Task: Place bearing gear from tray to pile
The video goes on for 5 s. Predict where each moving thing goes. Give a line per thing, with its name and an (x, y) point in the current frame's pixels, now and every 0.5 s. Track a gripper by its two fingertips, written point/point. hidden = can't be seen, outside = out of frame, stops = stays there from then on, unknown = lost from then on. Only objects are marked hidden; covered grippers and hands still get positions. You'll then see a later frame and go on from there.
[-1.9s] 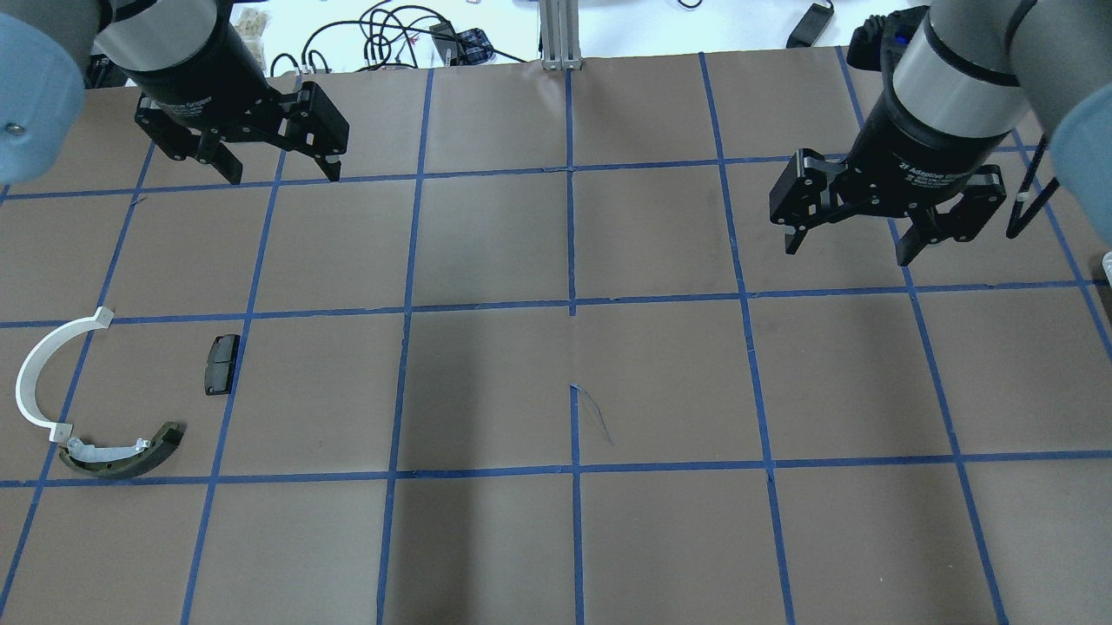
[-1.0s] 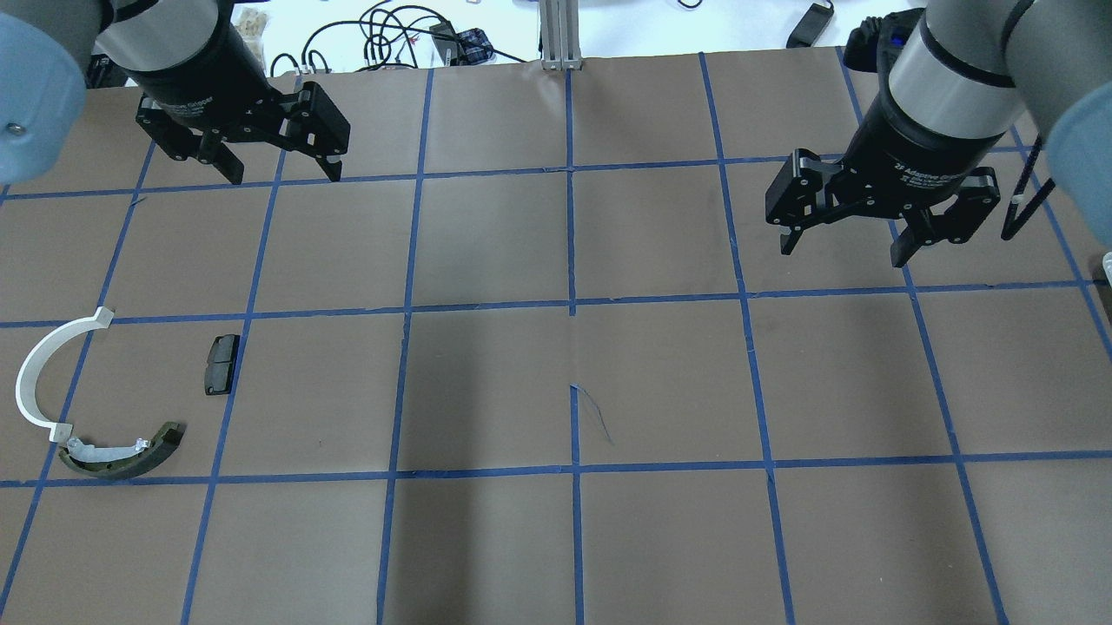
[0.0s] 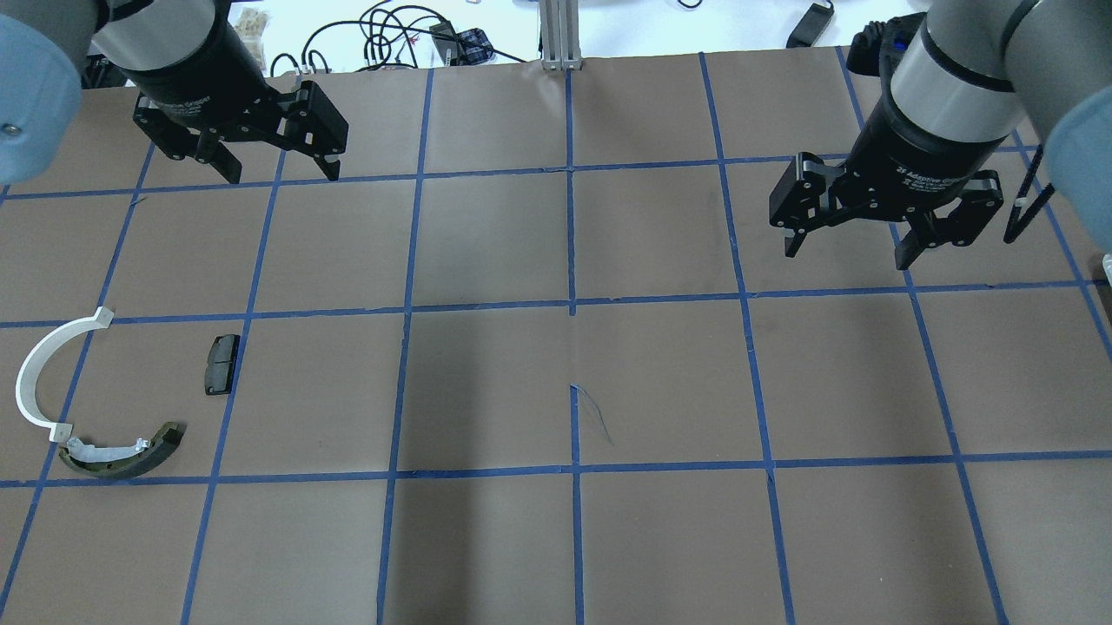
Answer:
robot's right gripper: (793, 249)/(895, 261) (880, 222)/(982, 246) (1011, 214)/outside outside outside outside outside outside outside outside outside

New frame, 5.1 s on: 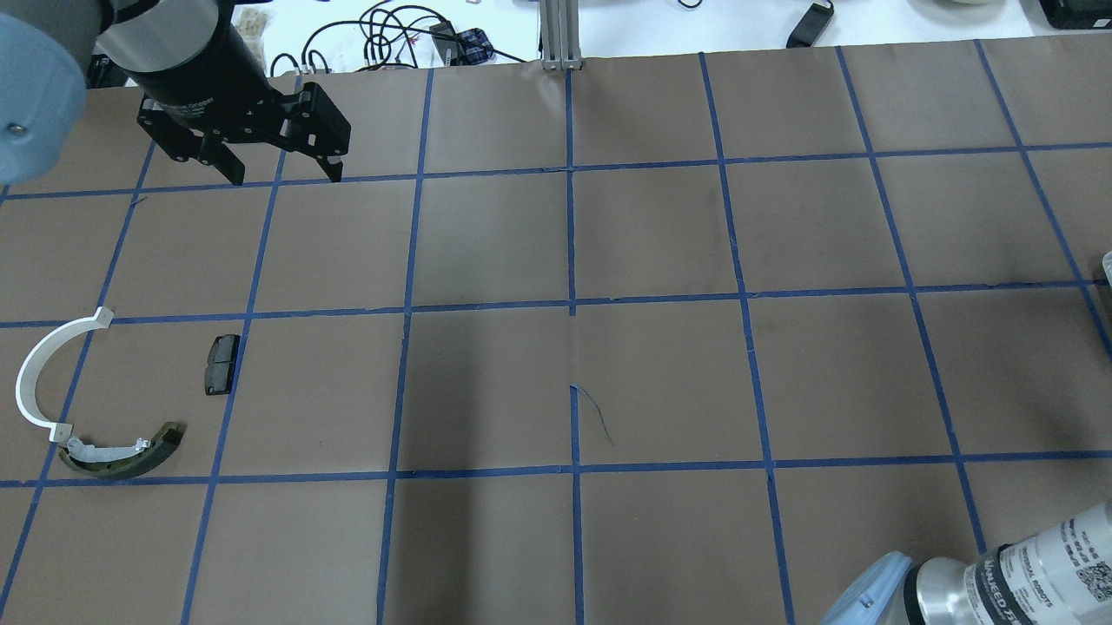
small black bearing gear: hidden hidden hidden hidden (943, 224) (802, 234) (668, 269) (592, 294) (540, 325) (528, 332) (528, 332)
robot's left gripper: (246, 177)/(335, 174) (246, 177)/(336, 174) (246, 177)/(336, 174) (246, 177)/(335, 174) (246, 177)/(336, 174) (245, 173)/(334, 170) (238, 170)/(329, 169) (242, 170)/(332, 169) (243, 166)/(332, 165) (269, 181)/(355, 178) (378, 234)/(454, 230)
robot's right gripper: outside outside outside outside (970, 228)/(978, 223) (792, 230)/(802, 228) (660, 270)/(670, 269) (577, 303)/(587, 303) (537, 322)/(555, 321) (532, 288)/(594, 286) (693, 212)/(760, 224)

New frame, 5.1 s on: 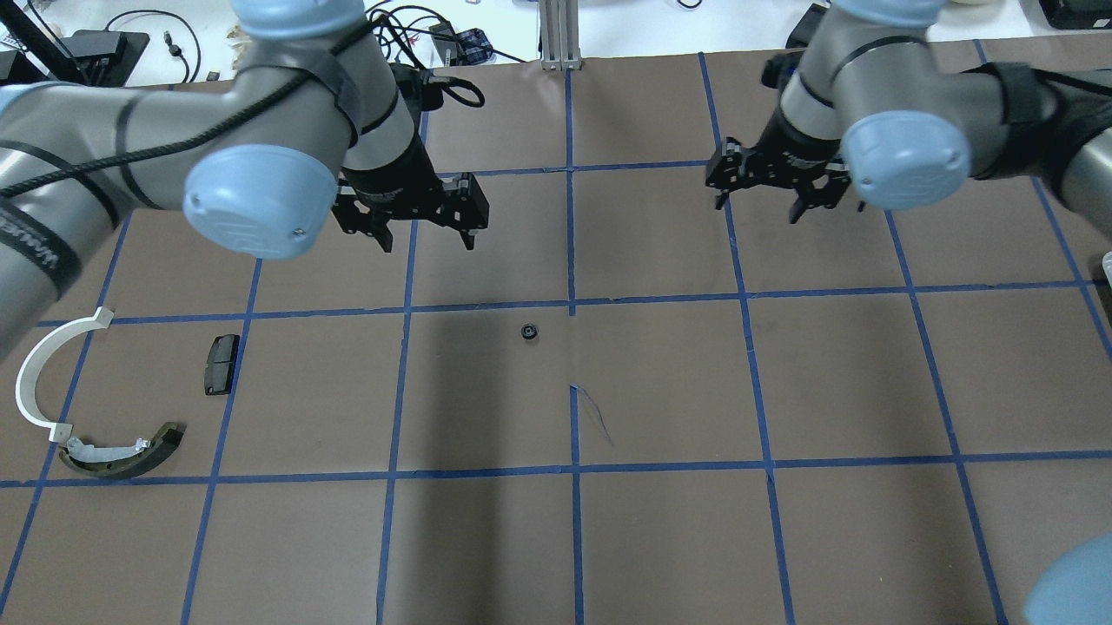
small black bearing gear: (528, 332) (528, 332) (528, 332) (528, 332) (528, 332) (520, 321) (496, 291) (351, 270) (225, 288) (177, 313) (200, 347)
robot's left gripper: (392, 243)/(467, 240) (458, 286)/(524, 284) (496, 309)/(557, 308) (499, 326)/(558, 326) (502, 327)/(549, 327) (518, 329)/(533, 329) (492, 291)/(508, 290) (348, 267)/(365, 265) (211, 288)/(227, 289) (169, 322)/(184, 323) (167, 333)/(195, 337)
robot's right gripper: (723, 205)/(790, 218) (917, 201)/(991, 216) (1084, 238)/outside outside outside outside outside outside outside outside outside

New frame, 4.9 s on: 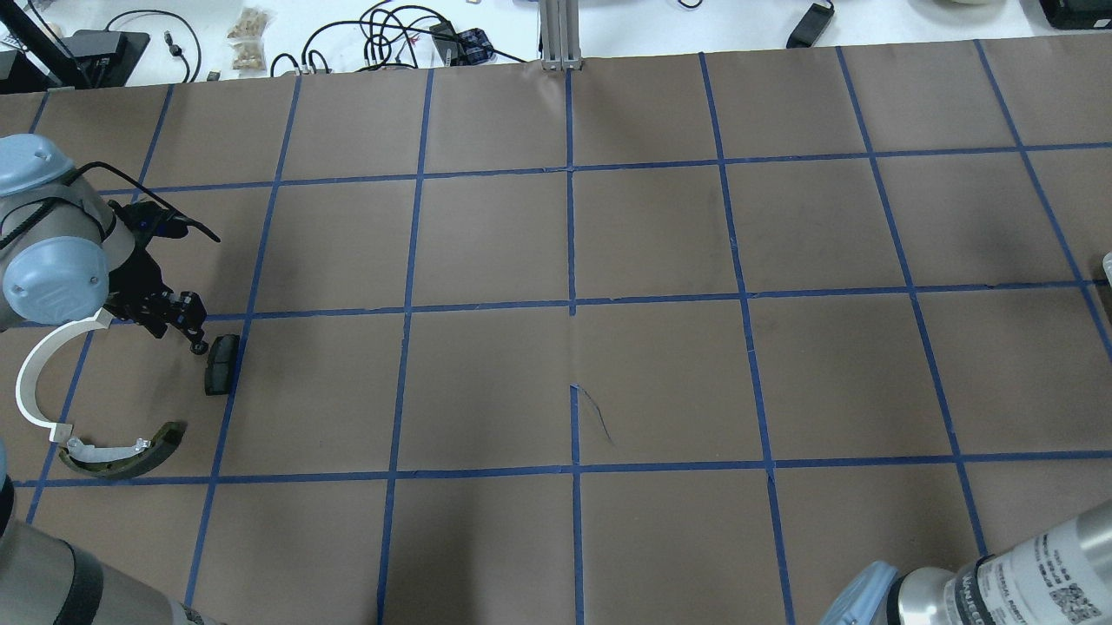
small black bearing gear: hidden (1004, 212) (819, 206) (678, 218) (585, 276) (550, 349) (544, 365) (544, 365) (544, 363) stops
robot's left gripper: (167, 333)/(196, 337) (159, 306)/(209, 313) (188, 251)/(247, 254) (280, 214)/(349, 212) (299, 210)/(374, 211) (299, 210)/(378, 210) (327, 229)/(406, 225) (434, 297)/(502, 289) (495, 352)/(554, 347) (515, 363)/(566, 358) (534, 358)/(550, 357)
robot's right gripper: outside (1023, 214)/(1042, 218) (810, 202)/(827, 208) (622, 239)/(638, 245) (553, 308)/(568, 314) (536, 337)/(561, 347) (549, 279)/(610, 302) (696, 220)/(766, 241) (808, 203)/(896, 221) (816, 198)/(911, 213) (811, 202)/(907, 210)

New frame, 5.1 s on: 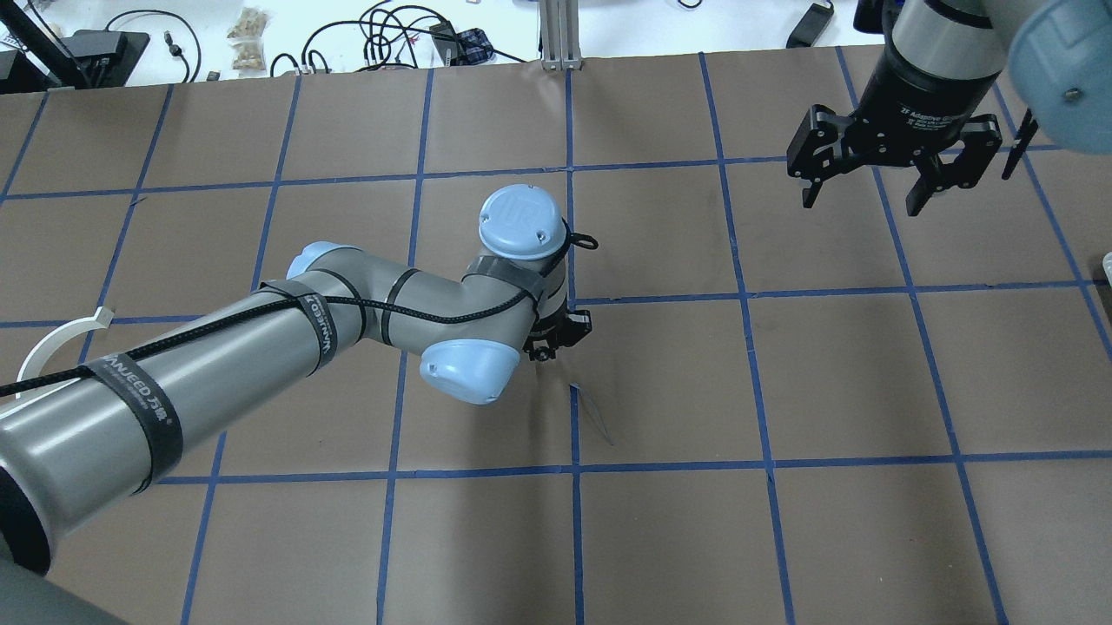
small black bearing gear: (542, 354) (466, 297) (337, 295) (228, 315) (176, 327) (166, 338) (175, 349) stops
robot's left gripper: (534, 352)/(550, 351) (464, 295)/(481, 295) (334, 290)/(351, 290) (212, 318)/(228, 319) (169, 326)/(184, 328) (156, 335)/(173, 336) (124, 301)/(185, 309) (172, 235)/(243, 241) (261, 185)/(347, 187) (275, 185)/(366, 186) (271, 187)/(362, 189)

